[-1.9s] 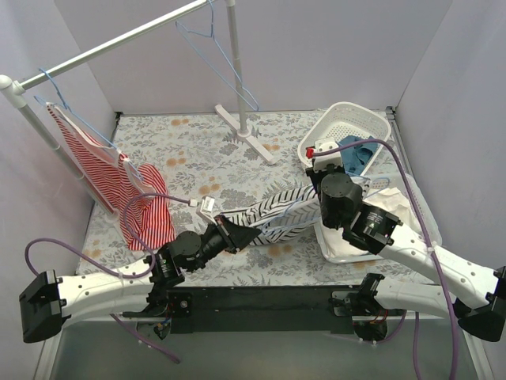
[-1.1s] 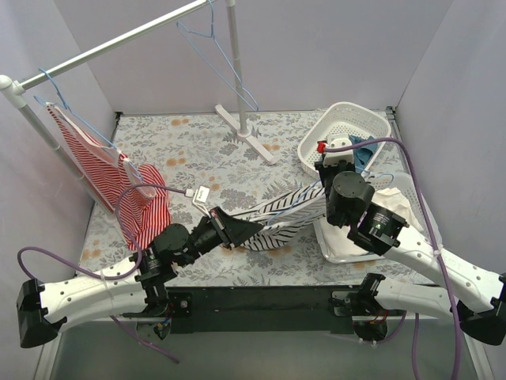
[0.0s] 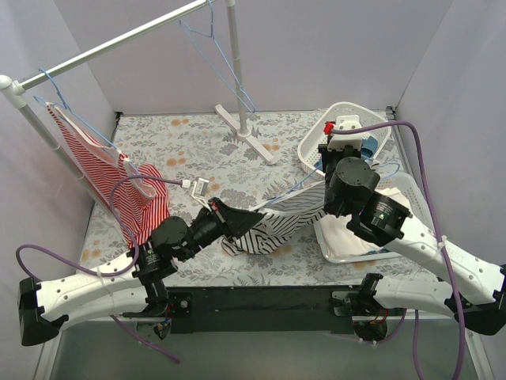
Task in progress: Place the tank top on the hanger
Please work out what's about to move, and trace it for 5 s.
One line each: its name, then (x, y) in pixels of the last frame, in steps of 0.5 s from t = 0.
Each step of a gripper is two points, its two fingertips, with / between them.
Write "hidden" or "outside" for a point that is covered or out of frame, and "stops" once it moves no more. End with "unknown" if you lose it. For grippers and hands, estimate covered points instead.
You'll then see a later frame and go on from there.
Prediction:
black-and-white striped tank top: (279, 220) (281, 220) (280, 219) (280, 218) (281, 216) (281, 212) (280, 203) (273, 192) (265, 214) (266, 223) (265, 223)
blue wire hanger: (327, 185) (327, 184) (326, 183) (325, 182) (324, 177) (318, 171) (307, 157) (289, 142) (267, 173) (260, 188) (257, 194)
robot's left gripper: (262, 213)/(263, 214) (250, 222)/(251, 222) (243, 208)/(244, 207) (260, 209)/(261, 210) (275, 196)/(276, 196) (269, 184)/(283, 189) (249, 169)/(270, 178) (206, 139)/(229, 149) (235, 181)/(249, 189) (252, 205)/(264, 211) (253, 208)/(262, 211)
robot's right gripper: (343, 138)/(343, 138) (345, 133)/(345, 133) (346, 135)/(346, 135) (340, 133)/(340, 133) (329, 131)/(329, 131) (316, 126)/(316, 126) (316, 118)/(316, 118) (310, 58)/(310, 58) (254, 138)/(254, 138) (245, 140)/(245, 140) (243, 148)/(243, 148)

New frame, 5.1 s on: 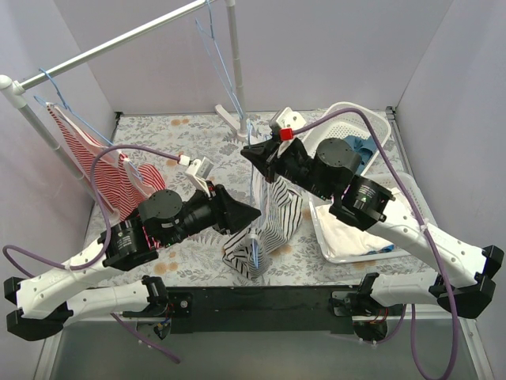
black-and-white striped tank top: (265, 223) (265, 224) (262, 225) (262, 227) (261, 228) (253, 220) (239, 202) (217, 178) (190, 158) (175, 152) (172, 153)
blue wire hanger: (257, 195) (256, 189) (250, 191) (246, 194) (239, 194) (222, 181) (208, 157) (187, 122) (161, 91) (148, 88) (149, 96)
robot's left gripper: (253, 208)/(261, 211) (248, 199)/(261, 202) (237, 207)/(249, 210) (239, 211)/(241, 212) (229, 216)/(231, 217) (203, 216)/(205, 216) (193, 185)/(196, 185) (178, 148)/(181, 148) (156, 115)/(159, 114) (149, 120)/(152, 119) (139, 132)/(162, 123)
robot's right gripper: (242, 148)/(242, 148) (247, 139)/(247, 139) (250, 138)/(250, 138) (248, 139)/(248, 139) (235, 155)/(257, 137) (266, 155)/(294, 140) (262, 161)/(290, 147) (262, 163)/(289, 149) (260, 162)/(287, 147) (257, 165)/(284, 150) (257, 169)/(283, 154)

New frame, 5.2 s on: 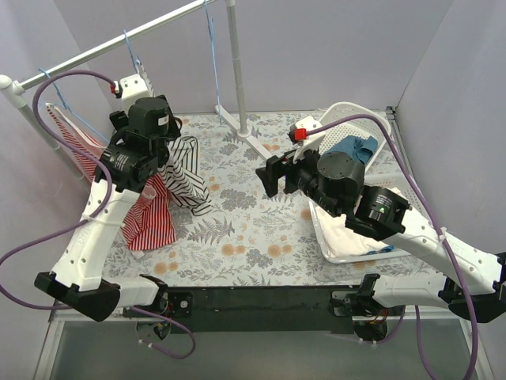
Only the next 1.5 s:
robot's left gripper: (137, 132)/(163, 122) (145, 104)/(182, 93) (241, 140)/(275, 145) (240, 211)/(269, 214)
robot's right gripper: (257, 169)/(283, 154) (271, 172)/(300, 159) (288, 195)/(316, 187) (306, 217)/(332, 216)

